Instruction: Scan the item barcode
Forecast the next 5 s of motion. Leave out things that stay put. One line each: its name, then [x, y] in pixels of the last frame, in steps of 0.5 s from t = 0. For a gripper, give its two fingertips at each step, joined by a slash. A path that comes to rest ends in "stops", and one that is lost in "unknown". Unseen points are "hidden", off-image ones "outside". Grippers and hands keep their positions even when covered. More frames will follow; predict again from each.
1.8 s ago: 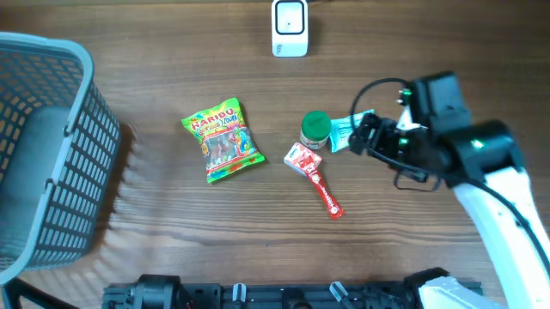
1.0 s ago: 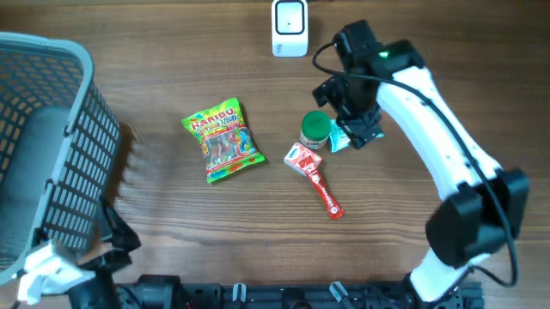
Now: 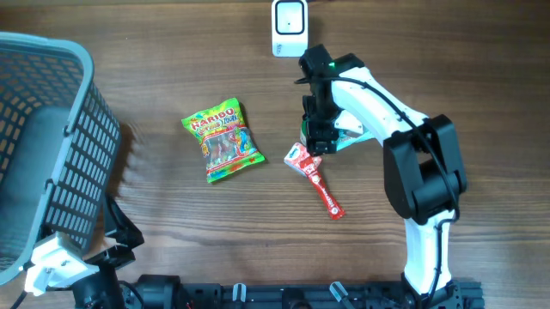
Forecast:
green-lidded jar: [315, 130] [310, 134] [305, 139] [302, 142] hidden hidden hidden [385, 76] [376, 63] [376, 64] [395, 74]
robot's left gripper: [47, 223]/[105, 195] [47, 223]/[105, 195] [47, 223]/[105, 195] [47, 223]/[104, 195] [48, 223]/[105, 195] [71, 244]/[126, 220] [74, 250]/[129, 227] stops
robot's right gripper: [311, 121]/[315, 155] [325, 121]/[336, 141] [312, 130]/[336, 146] [271, 98]/[291, 115] outside/[334, 13] [301, 5]/[324, 18] outside/[331, 9] outside/[501, 5] [441, 29]/[474, 29] [386, 42]/[404, 76] [372, 65]/[382, 86]

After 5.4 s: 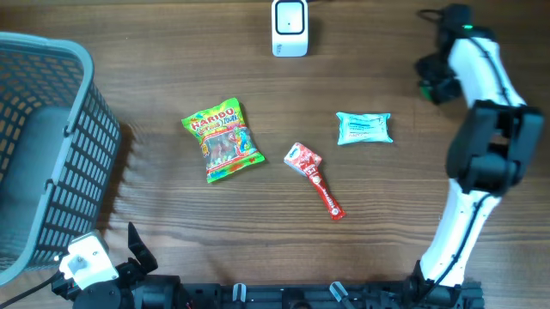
green-lidded jar: [440, 86] hidden hidden [517, 124] stops
teal wipes packet: [364, 128] [364, 128] [364, 128] [364, 128] [367, 133] [367, 140] [359, 138] [359, 137] [348, 141] [311, 163] [296, 118]
robot's right gripper: [431, 80]/[442, 101] [505, 103]/[515, 133] [456, 80]/[467, 116] [342, 93]/[366, 122] [342, 99]/[361, 124] [354, 126]/[365, 138] [337, 120]/[349, 129] [355, 139]/[390, 158] [358, 135]/[363, 139] [304, 165]/[308, 171] [283, 100]/[283, 106]

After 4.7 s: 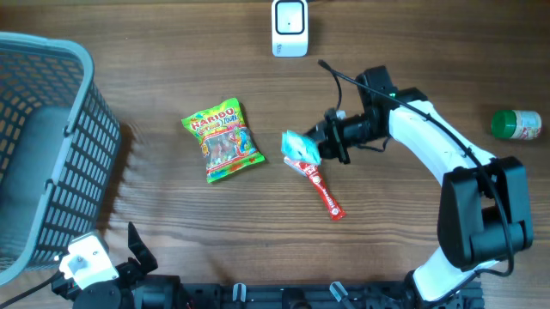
teal wipes packet: [301, 147] [292, 100] [294, 100] [293, 98] [278, 80] [278, 84] [268, 120] [269, 100] [269, 77] [267, 39] [319, 43]
robot's right gripper: [292, 144]/[294, 150] [282, 93]/[283, 98] [283, 95]/[284, 102] [290, 96]/[287, 90] [272, 81]/[271, 72] [273, 96]/[273, 92] [265, 126]/[262, 118] [268, 141]/[267, 141] [278, 46]/[280, 48] [275, 22]/[277, 26] [309, 40]/[312, 44]

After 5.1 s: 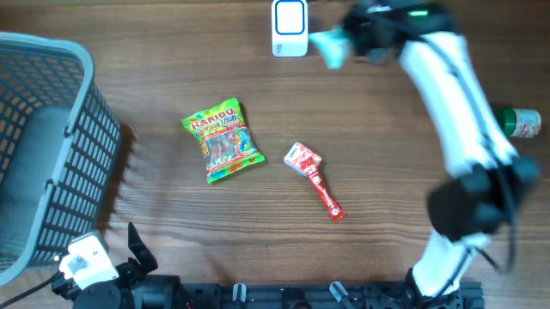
teal wipes packet: [332, 46] [486, 124] [545, 165] hidden [544, 186] stops
red Nescafe stick sachet: [323, 189] [323, 189] [323, 189] [323, 189] [323, 189] [322, 192] [320, 200] [319, 203] [318, 205] stops
robot's right gripper: [360, 31]/[363, 35] [504, 120]/[507, 124] outside [442, 96]/[475, 124] [324, 167]/[354, 162] [308, 194]/[325, 181] [312, 201]/[318, 195] [308, 203]/[328, 197] [305, 206]/[336, 201] [301, 209]/[334, 188] [309, 213]/[329, 197]

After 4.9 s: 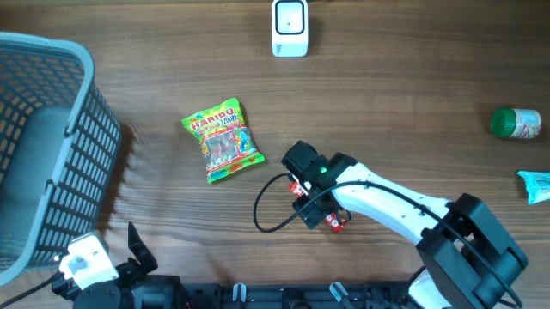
red Nescafe stick sachet: [317, 206] [312, 205] [270, 201] [241, 188] [224, 132] [229, 75] [214, 96] [234, 153] [238, 136] [259, 118] [268, 62]
robot's right gripper: [310, 216]/[333, 197] [315, 204]/[315, 203] [263, 205]/[263, 205] [240, 194]/[240, 194] [219, 147]/[219, 147] [236, 50]/[236, 49] [213, 104]/[214, 104] [230, 154]/[230, 154] [246, 148]/[246, 148] [267, 115]/[267, 115] [261, 33]/[261, 33]

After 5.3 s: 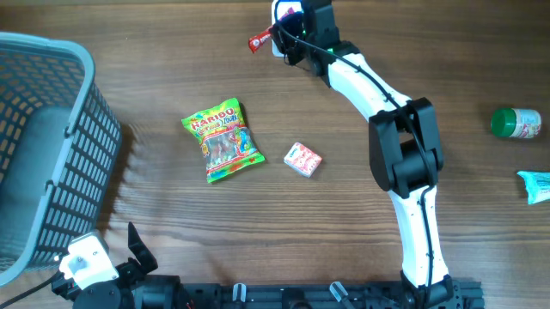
red Nescafe stick sachet: [273, 29] [326, 40] [408, 70] [490, 100] stops
small red and white pack: [302, 160] [302, 160] [302, 160] [302, 160] [302, 160] [302, 160] [301, 160] hidden hidden [177, 63] [167, 104]
robot's right gripper: [270, 30]/[270, 31] [352, 23]/[352, 24] [484, 87]/[484, 88] [451, 41]/[469, 79] [290, 127]/[326, 142] [277, 144]/[297, 153] [290, 157]/[294, 158] [272, 125]/[273, 125] [231, 90]/[232, 89] [172, 94]/[171, 93] [206, 114]/[206, 113]

